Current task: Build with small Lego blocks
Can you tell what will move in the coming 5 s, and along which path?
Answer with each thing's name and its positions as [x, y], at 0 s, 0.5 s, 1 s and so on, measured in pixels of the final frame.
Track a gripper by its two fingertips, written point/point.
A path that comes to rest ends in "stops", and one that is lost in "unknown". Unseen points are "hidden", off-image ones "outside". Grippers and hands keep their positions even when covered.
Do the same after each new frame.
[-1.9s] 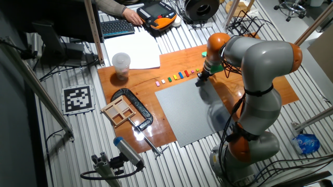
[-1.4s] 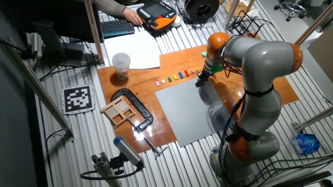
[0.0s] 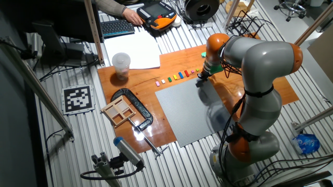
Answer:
gripper: [203, 80]/[203, 80] [204, 80]/[204, 80] [204, 80]/[204, 80] [203, 80]/[203, 80] [203, 80]/[204, 80] [203, 77]/[205, 77] [202, 75]/[203, 74] [201, 74]/[202, 74] [201, 73]/[202, 73] [203, 74]/[204, 74] [203, 74]/[205, 74]

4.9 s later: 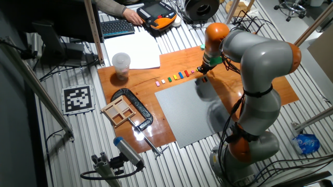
gripper: [203, 74]/[205, 74] [203, 74]/[205, 74] [203, 74]/[204, 74] [201, 71]/[202, 71] [198, 71]/[199, 70] [196, 71]/[199, 69] [195, 71]/[199, 70] stops

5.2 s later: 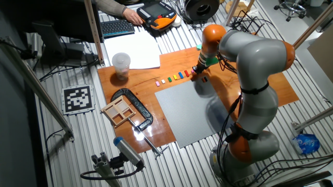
lime green Lego brick: [198, 73] [199, 76] [200, 77] [200, 79] [200, 79] [200, 79] [200, 78] [200, 79] stops
gripper: [198, 74]/[200, 73] [198, 77]/[200, 76] [199, 79]/[201, 78] [199, 79]/[201, 79] stops

